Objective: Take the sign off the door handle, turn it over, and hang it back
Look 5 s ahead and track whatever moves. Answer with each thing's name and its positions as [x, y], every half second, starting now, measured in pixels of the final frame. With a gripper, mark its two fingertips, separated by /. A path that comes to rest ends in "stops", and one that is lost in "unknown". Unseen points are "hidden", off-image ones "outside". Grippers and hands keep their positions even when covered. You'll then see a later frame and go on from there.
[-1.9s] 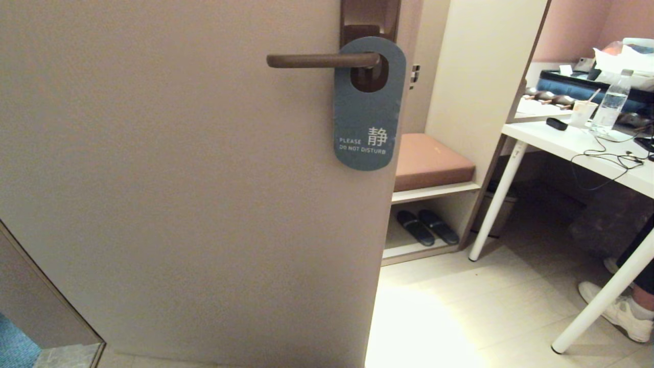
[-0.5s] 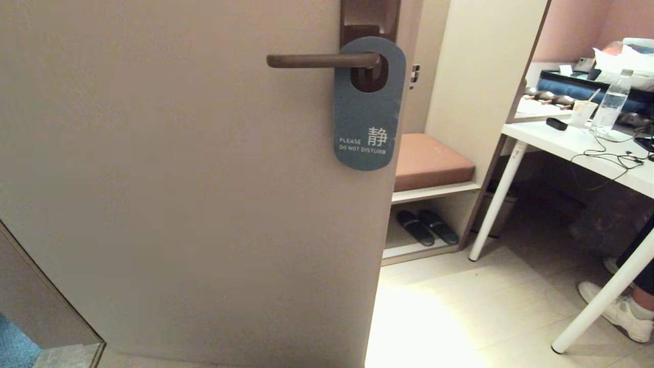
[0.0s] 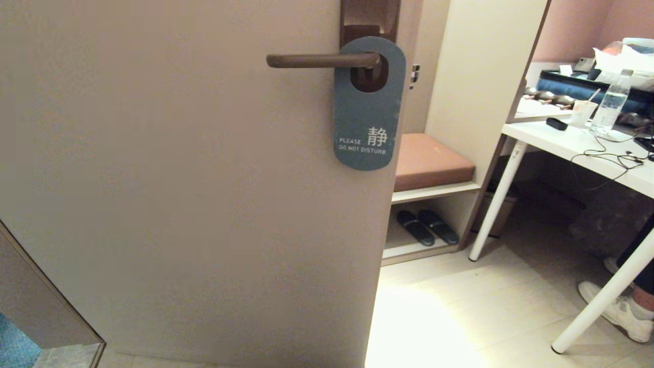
robot's right gripper: outside outside outside [591, 134]/[592, 134] [536, 138]/[536, 138] [507, 136]/[506, 135] [458, 135]/[458, 134] [429, 142]/[429, 141] [428, 148]/[423, 131] [415, 149]/[408, 124] [408, 148]/[401, 122]

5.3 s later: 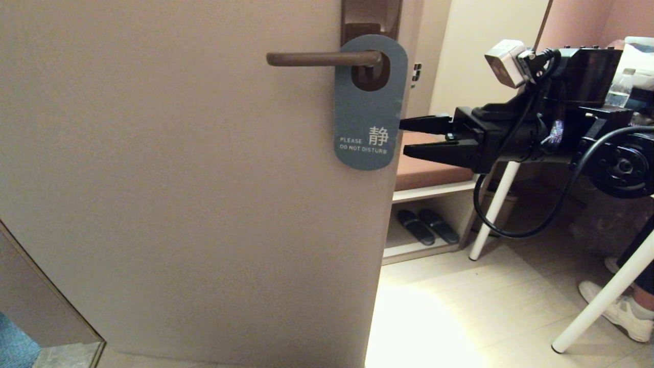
robot's right gripper: [404, 147]/[397, 121] [395, 150]/[389, 124] [386, 152]/[380, 125] [375, 148]/[370, 120] [370, 139]/[365, 112] [368, 134]/[363, 108] [367, 131]/[363, 109] [366, 132]/[362, 110] [364, 122]/[363, 117] [363, 119]/[363, 119] [355, 112]/[355, 112]

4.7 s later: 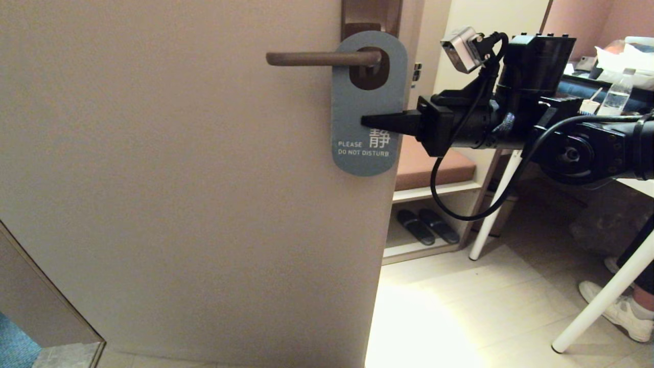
blue do-not-disturb sign: [368, 103] [365, 100] [362, 96] [360, 94] [362, 98] [355, 100] [347, 100] [337, 99] [331, 100] stops
robot's right gripper: [362, 117]/[362, 117] [354, 111]/[354, 111] [348, 104]/[349, 103] [348, 103]/[349, 102] [350, 107]/[350, 107] [344, 106]/[345, 105] [337, 108]/[338, 107] [330, 112]/[331, 111] [322, 112]/[324, 111] [325, 121]/[326, 120] [329, 113]/[331, 112]

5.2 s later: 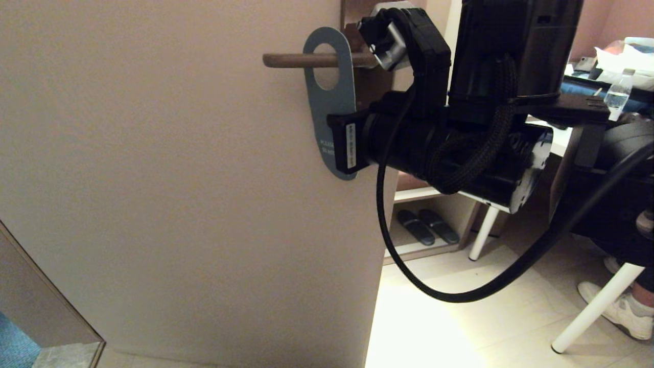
blue do-not-disturb sign: [331, 103] [325, 100] [311, 98] [297, 97] [279, 99] [272, 102] [260, 108] [246, 114] [269, 118] [302, 121] [337, 126]
robot's right gripper: [327, 113]/[328, 113] [321, 111]/[323, 111] [316, 106]/[318, 106] [295, 104]/[297, 103] [275, 107]/[277, 107] [269, 108]/[271, 107] [252, 106]/[254, 106] [228, 117]/[230, 116] [236, 108]/[238, 108] [265, 122]/[267, 121] [335, 138]/[337, 137]

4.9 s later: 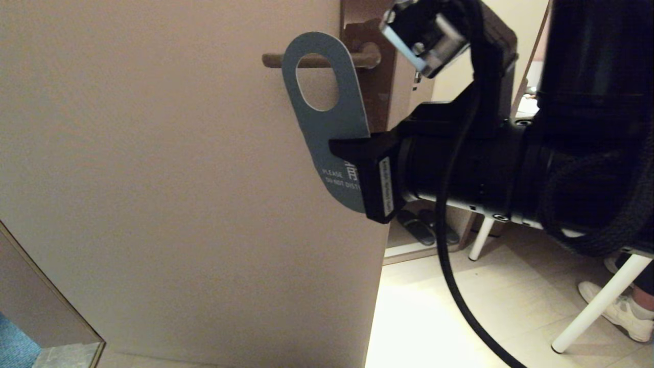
blue do-not-disturb sign: [330, 124] [379, 139] [395, 154] [409, 170] [420, 185] [405, 204] [401, 198] [386, 199] [365, 198] [339, 194] [330, 211]
robot's left gripper: outside outside outside outside outside outside outside [78, 251]/[79, 251] [167, 280]/[167, 282] [228, 274]/[229, 275] [261, 292]/[261, 293]
robot's right gripper: [328, 138]/[330, 137] [375, 158]/[376, 157] [380, 161]/[382, 160] [386, 193]/[388, 192] [410, 201]/[411, 200] [400, 216]/[401, 215] [393, 203]/[394, 202] [384, 203]/[384, 202] [353, 205]/[354, 204] [332, 214]/[333, 212] [325, 234]/[325, 232]

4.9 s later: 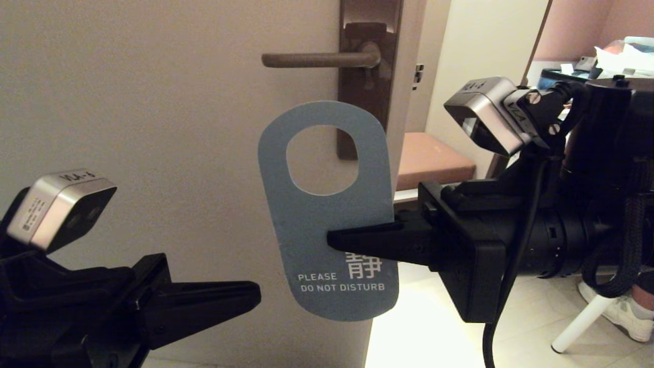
blue do-not-disturb sign: [330, 211] [328, 212] [315, 189] [277, 199] [262, 204] [254, 210] [246, 216] [241, 220] stops
robot's left gripper: [258, 292]/[258, 293] [268, 277]/[272, 309] [274, 249]/[285, 297] [279, 249]/[293, 302] [280, 246]/[294, 304] [281, 255]/[294, 323] [281, 254]/[295, 322] [281, 250]/[294, 320] [282, 253]/[295, 322] [284, 257]/[296, 332] [286, 267]/[294, 317]
robot's right gripper: [325, 233]/[326, 231] [323, 234]/[324, 232] [310, 213]/[311, 211] [272, 229]/[273, 227] [258, 233]/[259, 231] [245, 239]/[246, 237] [239, 248]/[240, 246] stops

